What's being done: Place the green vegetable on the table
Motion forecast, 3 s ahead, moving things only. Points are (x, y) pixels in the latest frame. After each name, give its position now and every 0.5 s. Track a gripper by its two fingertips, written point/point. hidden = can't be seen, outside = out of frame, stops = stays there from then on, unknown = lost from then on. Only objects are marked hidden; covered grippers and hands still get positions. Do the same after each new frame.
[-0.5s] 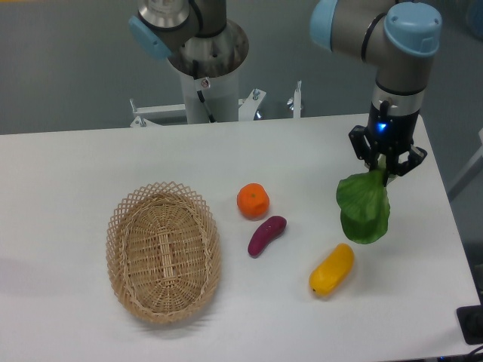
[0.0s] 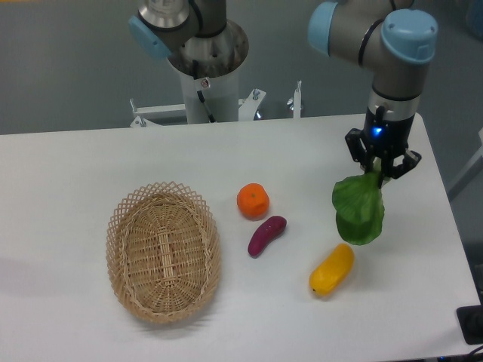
green leafy bok choy: (360, 206) (346, 207) (333, 207) (319, 208) (323, 210) stops
gripper: (381, 184)/(368, 179) (359, 189)/(348, 182) (345, 191)/(335, 183) (343, 190)/(334, 182) (361, 197)/(332, 174) (415, 190)/(378, 170) (461, 180)/(411, 168)

